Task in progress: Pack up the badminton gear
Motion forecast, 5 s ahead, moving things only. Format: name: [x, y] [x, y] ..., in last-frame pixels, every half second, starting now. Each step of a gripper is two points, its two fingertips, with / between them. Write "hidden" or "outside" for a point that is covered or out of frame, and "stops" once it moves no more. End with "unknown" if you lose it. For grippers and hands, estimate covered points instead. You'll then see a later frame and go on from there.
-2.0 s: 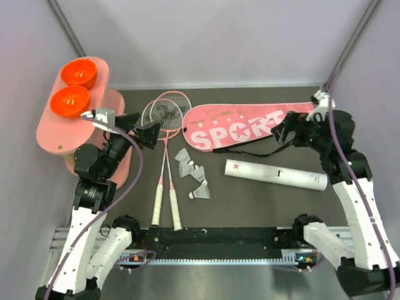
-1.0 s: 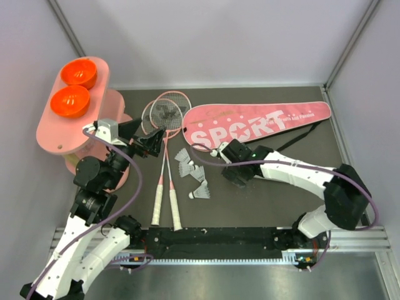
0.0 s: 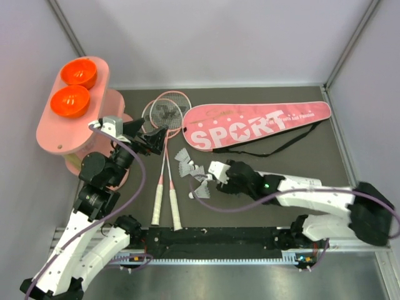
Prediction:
white shuttlecock tube: [273, 178] [261, 174] [256, 169] [254, 163] [255, 163] [258, 165] [259, 168] [265, 171] [277, 169] [285, 172] [288, 173]
clear round tube lid: hidden [219, 170] [220, 167] [223, 162] [222, 160] [219, 160] [214, 158] [209, 152] [207, 145] [235, 175] [244, 190]
robot's left gripper: [145, 119]/[167, 125] [159, 121]/[178, 129] [189, 132]/[199, 146] [214, 150]/[217, 156] [218, 157]/[220, 160] [215, 156]/[215, 156] [213, 157]/[213, 157] [201, 146]/[201, 146] [200, 143]/[200, 143] [230, 177]/[230, 177] [235, 184]/[242, 186]
robot's right gripper: [229, 182]/[235, 168] [227, 180]/[233, 164] [232, 176]/[239, 160] [231, 169]/[240, 153] [230, 168]/[238, 153] [227, 172]/[238, 151] [223, 168]/[231, 150] [230, 170]/[237, 155] [252, 154]/[267, 143] [262, 151]/[279, 141] [262, 153]/[278, 142]

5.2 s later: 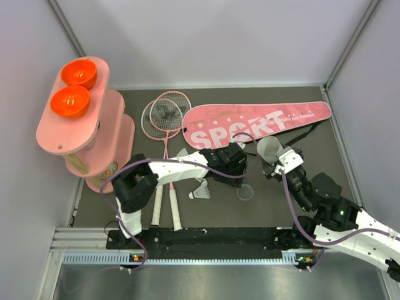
white shuttlecock tube: [288, 174] [287, 175] [286, 175] [283, 175] [279, 176] [268, 181] [259, 186] stops
white shuttlecock: [200, 193] [200, 193] [200, 193] [201, 193] [204, 191] [200, 170] [211, 176] [220, 178] [226, 179] stops
robot's left gripper: [227, 181]/[240, 185] [188, 179]/[203, 182] [192, 183]/[205, 185] [197, 185]/[205, 187] [198, 185]/[198, 185] [176, 156]/[176, 156] [208, 169]/[208, 169] [213, 168]/[213, 168] [219, 172]/[222, 174] [205, 169]/[217, 177] [217, 174]/[231, 182]
robot's right gripper: [261, 153]/[278, 142] [260, 154]/[277, 143] [259, 155]/[275, 144] [256, 157]/[272, 145] [253, 159]/[267, 147] [233, 177]/[241, 160] [222, 188]/[226, 169] stops

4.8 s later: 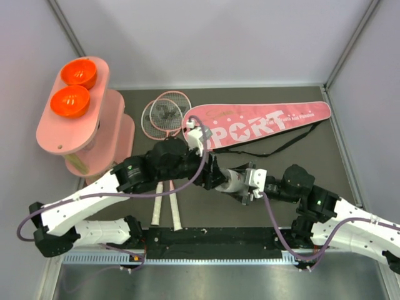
white shuttlecock: [229, 180] [227, 173] [240, 168] [245, 168] [244, 172] [240, 172] [233, 172] [226, 171] hidden hidden hidden
white shuttlecock: hidden [199, 176] [199, 176] [199, 176] [199, 176] [200, 175] [203, 155] [206, 154] [220, 166] [229, 169] [232, 170]
robot's left gripper: [214, 171]/[227, 179] [203, 166]/[220, 177] [179, 161]/[197, 164] [195, 162]/[207, 166] [198, 166]/[206, 168] [201, 178]/[202, 178] [202, 143]/[202, 143] [205, 153]/[205, 153] [222, 166]/[225, 169] [207, 149]/[217, 156] [226, 168]/[234, 172]
robot's right gripper: [222, 189]/[226, 170] [223, 183]/[228, 164] [237, 173]/[247, 156] [238, 180]/[247, 163] [238, 182]/[246, 164] [236, 183]/[243, 165] [229, 183]/[236, 166] [224, 182]/[231, 165] [224, 181]/[231, 164] [227, 181]/[234, 164] [227, 182]/[234, 165]

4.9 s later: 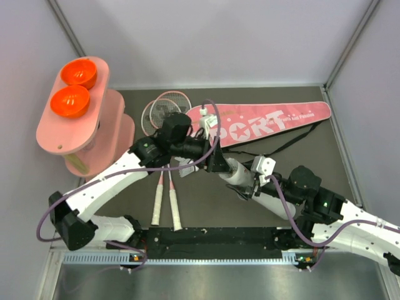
white shuttlecock: [232, 170] [230, 170] [230, 170] [233, 174] [235, 169] [231, 165] [224, 175] [227, 177] [228, 176] hidden hidden
white shuttlecock: [188, 169] [188, 169] [188, 169] [188, 169] [190, 165] [197, 145] [199, 157] [212, 175] [214, 170] [221, 174] [228, 176]
robot's left gripper: [224, 165]/[232, 170] [208, 158]/[222, 164] [182, 156]/[195, 155] [179, 169]/[187, 167] [190, 171]/[191, 171] [199, 146]/[199, 146] [200, 160]/[200, 160] [215, 181]/[215, 181] [215, 175]/[215, 175] [225, 182]/[225, 182] [209, 158]/[217, 172]

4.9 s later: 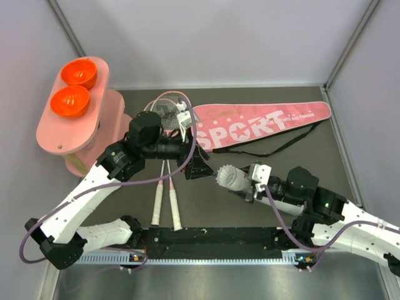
white shuttlecock: hidden [184, 157] [184, 157] [184, 157] [184, 157] [184, 162] [184, 157] [198, 160] [214, 163] [222, 167] [229, 172]
robot's left gripper: [210, 158]/[217, 172] [225, 174]/[234, 182] [218, 165]/[230, 173] [177, 149]/[195, 148] [173, 152]/[187, 151] [184, 155]/[187, 155] [188, 151]/[188, 151] [199, 153]/[199, 153] [223, 163]/[223, 163] [208, 149]/[219, 162] [215, 157]/[224, 164]

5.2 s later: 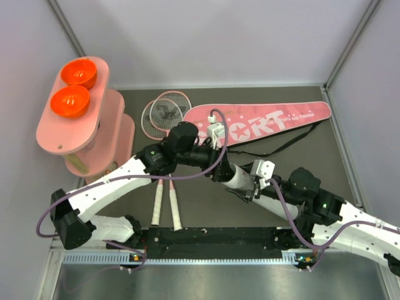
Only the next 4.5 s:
white shuttlecock tube: [259, 191] [259, 191] [264, 188] [269, 187] [275, 188] [277, 189] [278, 190] [277, 189] [274, 189] [260, 189]
clear round tube lid: [245, 193] [245, 193] [245, 193] [245, 193] [245, 193] [245, 193] [245, 193] hidden hidden [208, 163]
white shuttlecock: [233, 175] [231, 173] [241, 166] [257, 164] [266, 164] [269, 164] [270, 164] [268, 164] [264, 163] [234, 172]
robot's left gripper: [230, 172]/[238, 179] [220, 161]/[233, 172] [181, 141]/[196, 142] [222, 184]/[230, 186] [248, 193]/[252, 195] [250, 193]/[253, 195] [248, 192]/[250, 193] [234, 190]/[234, 190] [204, 165]/[204, 165] [205, 160]/[205, 160]
robot's right gripper: [226, 185]/[233, 167] [227, 185]/[233, 168] [236, 177]/[245, 161] [248, 174]/[259, 158] [255, 173]/[266, 158] [259, 174]/[271, 159] [259, 174]/[271, 160] [257, 174]/[269, 159] [253, 173]/[265, 158] [224, 184]/[230, 167]

